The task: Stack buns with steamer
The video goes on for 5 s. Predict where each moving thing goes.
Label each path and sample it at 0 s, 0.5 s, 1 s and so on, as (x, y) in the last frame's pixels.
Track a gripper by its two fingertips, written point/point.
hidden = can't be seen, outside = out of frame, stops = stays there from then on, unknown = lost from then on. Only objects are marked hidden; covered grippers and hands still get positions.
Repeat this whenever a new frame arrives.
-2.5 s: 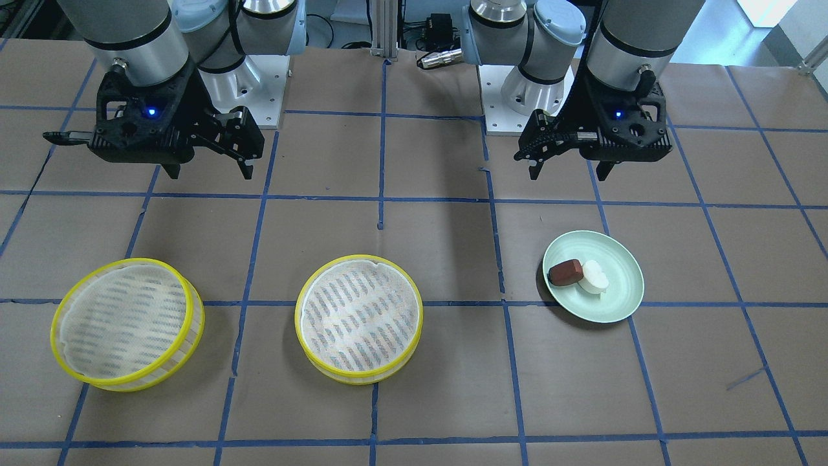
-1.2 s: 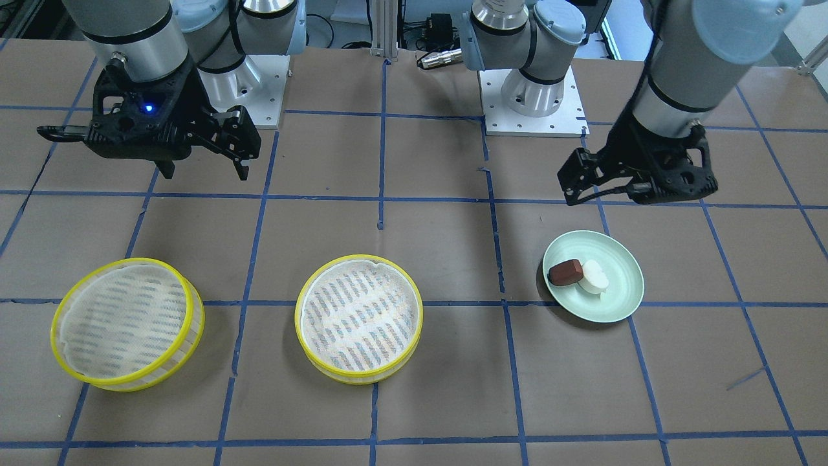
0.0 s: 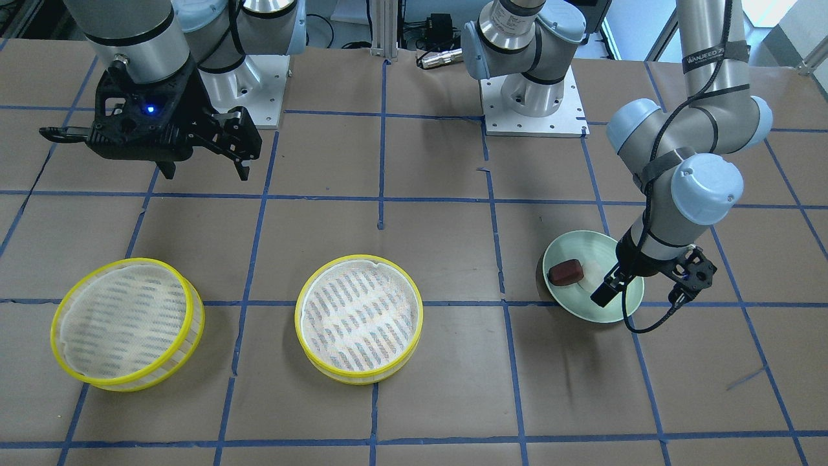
white bun: (594, 277) (594, 277) (594, 277) hidden hidden (532, 304) (395, 295) (390, 303) stops
robot's left gripper: (623, 271)/(596, 300) (605, 267)/(584, 295) (602, 270)/(582, 295) (598, 281)/(591, 290) (607, 282)/(604, 284) (496, 295)/(493, 297) (393, 297)/(390, 298) (381, 301)/(365, 305) (395, 293)/(350, 304) (403, 285)/(354, 295) (492, 249)/(437, 258)
robot's right gripper: (242, 178)/(175, 177) (243, 178)/(176, 177) (243, 177)/(176, 177) (243, 177)/(177, 176) (244, 177)/(177, 176) (243, 176)/(176, 176) (243, 176)/(176, 176) (242, 176)/(175, 176) (192, 183)/(124, 178) (96, 191)/(32, 185) (53, 217)/outside

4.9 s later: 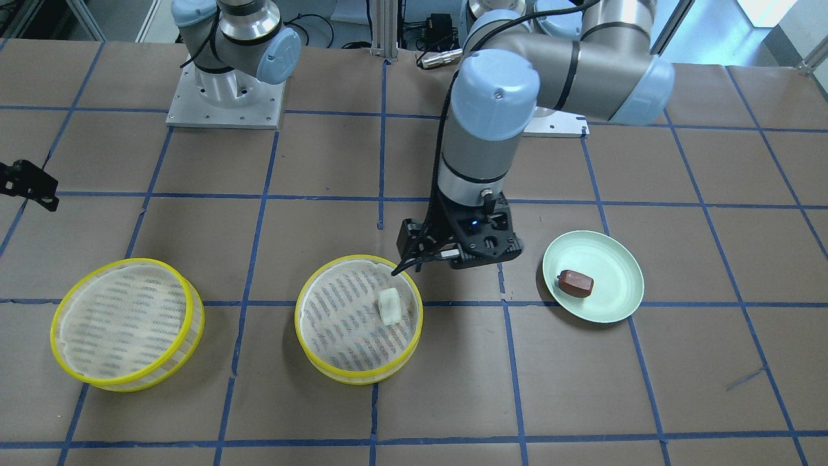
yellow-rimmed steamer tray: (127, 324) (127, 324) (127, 324) (127, 324) (127, 324) (127, 324) (119, 314) (173, 310) (253, 308) (294, 307) (324, 305)
robot's left gripper: (473, 256)/(419, 266) (556, 215)/(499, 219) (559, 213)/(502, 216) (563, 213)/(505, 217) (559, 209)/(500, 212) (556, 208)/(498, 211) (554, 208)/(496, 211) (552, 209)/(495, 212) (552, 209)/(495, 213) (550, 210)/(493, 213) (539, 210)/(482, 214)
robot's right gripper: (54, 211)/outside (52, 254)/outside (48, 295)/outside (70, 312)/(19, 312) (83, 319)/(35, 320) (82, 322)/(54, 323) (60, 320)/(56, 321) (82, 312)/(77, 312) (181, 307)/(176, 307) (254, 300)/(249, 300) (270, 298)/(265, 298)

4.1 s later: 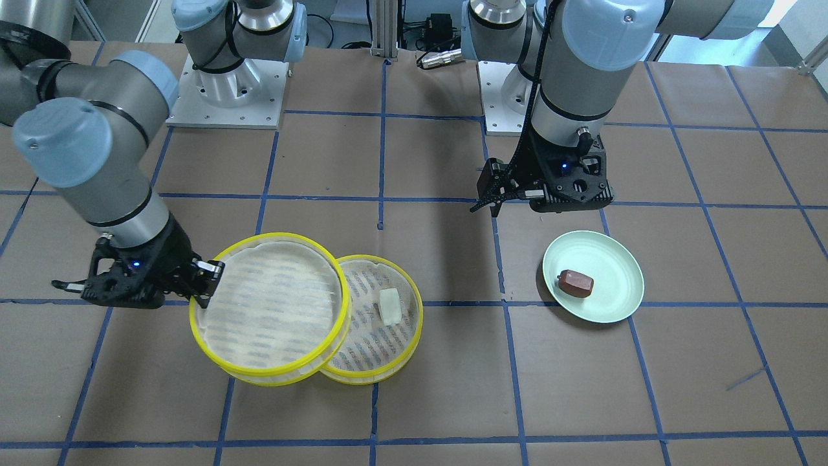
yellow-rimmed steamer tray: (270, 308) (301, 306) (331, 305) (342, 307) (350, 310) (353, 310) stops
robot's left gripper: (552, 209)/(495, 213) (548, 210)/(491, 213) (539, 210)/(482, 214) (539, 210)/(481, 214) (539, 210)/(482, 214) (539, 210)/(482, 214) (539, 210)/(482, 214) (539, 210)/(482, 214) (544, 217)/(487, 220) (586, 241)/(534, 246) (596, 261)/(550, 266)
robot's right gripper: (205, 305)/(200, 305) (259, 299)/(255, 299) (272, 297)/(268, 297) (286, 298)/(281, 297) (290, 304)/(285, 303) (296, 302)/(291, 301) (298, 300)/(294, 300) (304, 300)/(288, 298) (299, 276)/(247, 273) (258, 196)/(197, 191) (238, 164)/(173, 158)

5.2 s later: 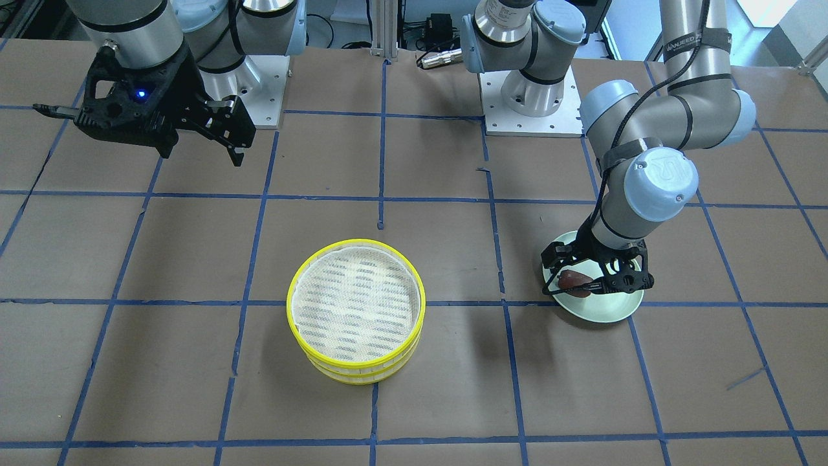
brown bun: (574, 282) (576, 283) (578, 281) (580, 276) (582, 270) (494, 267) (396, 264) (358, 275) (347, 293) (342, 298) (340, 299)
robot's left gripper: (597, 263)/(553, 268) (600, 273)/(558, 277) (596, 279)/(560, 282) (588, 282)/(567, 284) (585, 269)/(579, 270) (493, 244)/(486, 245) (382, 252)/(377, 253) (364, 267)/(356, 268) (379, 264)/(340, 267) (440, 246)/(390, 250) (565, 171)/(505, 173)
robot's right gripper: (236, 164)/(171, 157) (238, 164)/(173, 157) (240, 164)/(175, 157) (240, 163)/(176, 157) (240, 163)/(176, 156) (240, 161)/(176, 155) (240, 160)/(176, 154) (240, 160)/(175, 154) (239, 160)/(175, 154) (240, 160)/(175, 154) (251, 156)/(187, 152)

